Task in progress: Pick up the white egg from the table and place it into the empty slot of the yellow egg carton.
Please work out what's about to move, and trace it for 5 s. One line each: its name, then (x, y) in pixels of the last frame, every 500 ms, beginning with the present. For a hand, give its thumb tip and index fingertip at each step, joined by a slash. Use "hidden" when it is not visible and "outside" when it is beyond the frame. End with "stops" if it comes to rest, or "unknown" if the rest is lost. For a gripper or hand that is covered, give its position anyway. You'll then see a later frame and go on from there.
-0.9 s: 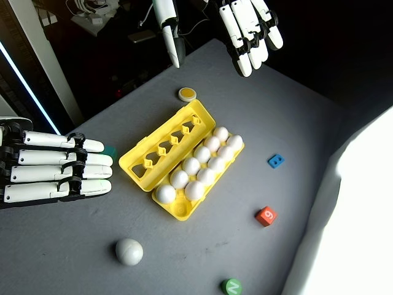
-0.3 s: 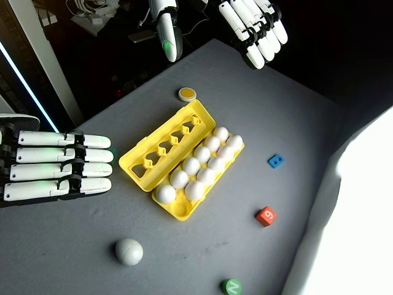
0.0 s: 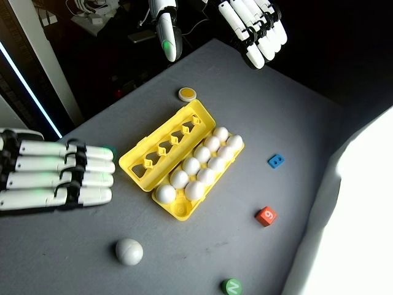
left robot hand: (43, 138)/(112, 154) (49, 174)/(124, 186) (66, 199)/(134, 226) (86, 209)/(150, 242) (106, 219)/(166, 258) (115, 216)/(164, 262) (121, 217)/(168, 266) (126, 224)/(168, 277) (123, 226)/(165, 277) (121, 234)/(148, 268) (117, 235)/(142, 260)

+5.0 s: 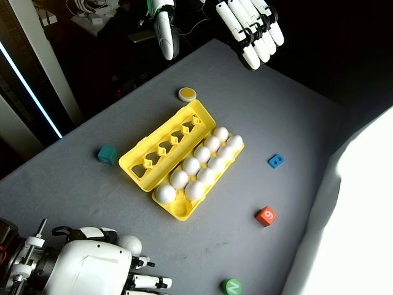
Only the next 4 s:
white egg: (128, 248) (141, 237) hidden hidden hidden hidden hidden hidden (182, 205)
left robot hand: (117, 235)/(142, 259) (132, 222)/(157, 246) (158, 202)/(184, 220) (173, 190)/(197, 205) (175, 188)/(198, 201) (173, 191)/(197, 203) (169, 190)/(196, 203) (138, 184)/(182, 203) (107, 178)/(169, 202)

